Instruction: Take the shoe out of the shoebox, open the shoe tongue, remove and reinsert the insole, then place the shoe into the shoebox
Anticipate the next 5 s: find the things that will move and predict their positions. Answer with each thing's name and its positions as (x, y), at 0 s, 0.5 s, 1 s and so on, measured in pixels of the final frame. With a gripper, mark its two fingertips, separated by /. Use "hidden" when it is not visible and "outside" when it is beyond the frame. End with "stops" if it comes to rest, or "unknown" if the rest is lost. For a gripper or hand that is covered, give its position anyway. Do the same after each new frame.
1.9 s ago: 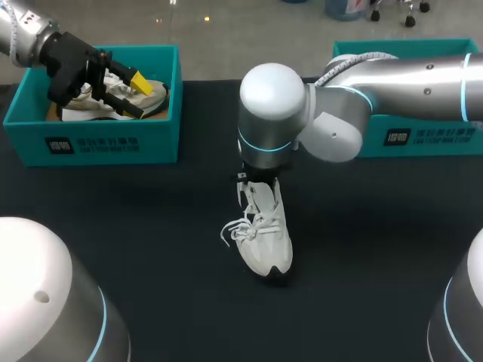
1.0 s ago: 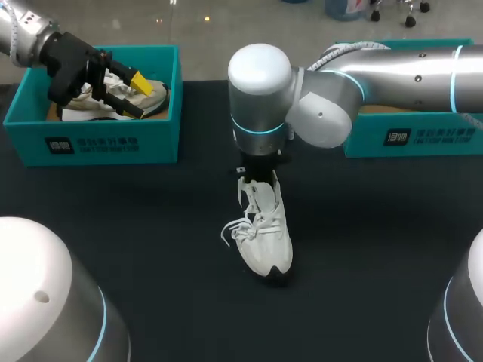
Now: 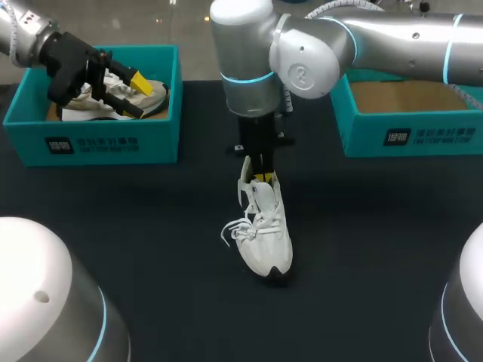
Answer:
right gripper: (262, 184)/(266, 184) (255, 189)/(267, 187) (243, 193)/(281, 187) (240, 194)/(284, 189) (240, 197)/(286, 190) (244, 202)/(290, 195) (243, 206)/(286, 200) (255, 204)/(273, 202) (267, 198)/(271, 198) (267, 195)/(270, 194) (258, 187)/(262, 186)

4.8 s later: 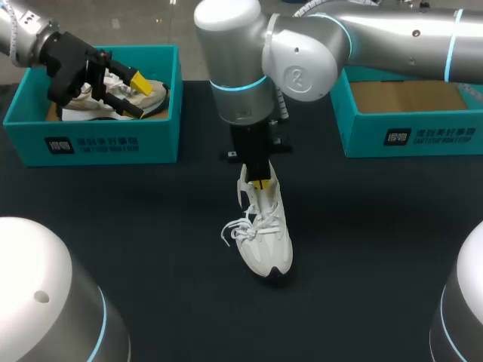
white sneaker: (263, 222) (263, 222) (263, 222) (263, 222) (263, 222) (263, 222) (265, 222) (269, 221) (270, 217) (271, 193) (275, 166)
right gripper: (260, 189)/(263, 189) (255, 183)/(259, 182) (254, 174)/(257, 172) (256, 162)/(260, 159) (256, 159)/(258, 152) (255, 167)/(256, 154) (256, 171)/(256, 159) (258, 172)/(258, 163) (259, 169)/(258, 162) (258, 143)/(257, 136) (260, 115)/(259, 107)

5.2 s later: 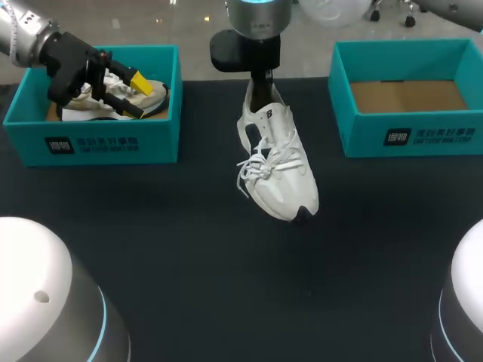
white sneaker: (277, 155) (309, 139) (340, 123) (353, 114) (385, 101) (416, 95) (434, 89) (452, 83) (480, 88) (463, 81) (440, 66)
right gripper: (261, 103)/(260, 96) (288, 90)/(287, 83) (315, 78)/(314, 71) (329, 72)/(327, 65) (359, 61)/(357, 54) (392, 56)/(391, 50) (416, 52)/(415, 45) (439, 47)/(439, 41) (472, 54)/(474, 48) (481, 48)/(481, 44) (481, 46)/(481, 44)

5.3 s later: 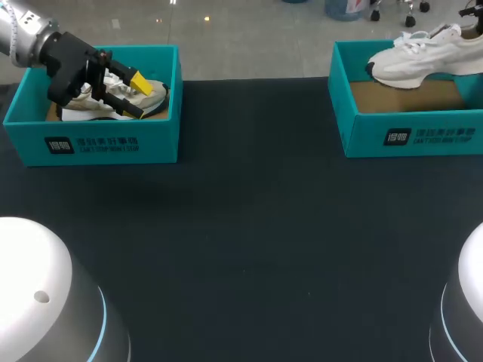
white sneaker: (431, 57) (434, 58) (434, 67) (432, 78) (426, 92) (423, 107) (423, 116) stops
right gripper: (481, 44)/(481, 44) (481, 48)/(481, 48) (481, 58)/(481, 58) (481, 71)/(481, 71) (480, 88)/(481, 88) (473, 105)/(479, 105) (466, 113)/(478, 113) (466, 106)/(481, 106) (473, 89)/(481, 89) (476, 77)/(481, 77) (477, 77)/(481, 77)

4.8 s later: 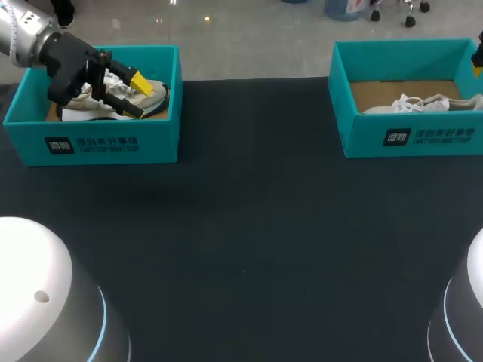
left gripper: (139, 119)/(150, 94) (128, 117)/(145, 94) (106, 107)/(131, 90) (74, 91)/(110, 83) (58, 85)/(99, 82) (53, 83)/(95, 81) (44, 76)/(85, 74) (33, 66)/(75, 66) (27, 63)/(69, 64) (24, 64)/(66, 66) (39, 68)/(63, 69)

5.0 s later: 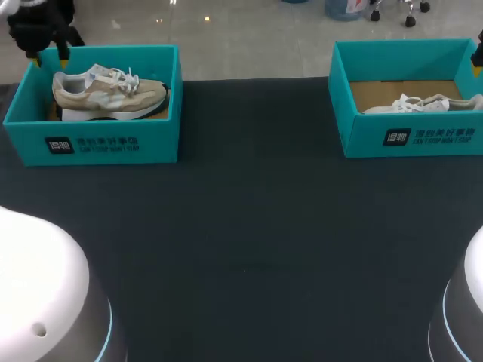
beige sneaker: (109, 96) (109, 96) (109, 96) (109, 96) (109, 96) (106, 88) (104, 81) (99, 69) (86, 38) (79, 18) (83, 14)
left gripper: (39, 68)/(63, 69) (43, 75)/(63, 75) (45, 83)/(65, 83) (48, 87)/(66, 88) (50, 96)/(67, 95) (49, 92)/(64, 90) (48, 89)/(61, 85) (43, 80)/(55, 75) (27, 48)/(38, 44) (18, 29)/(28, 24) (19, 25)/(29, 20)

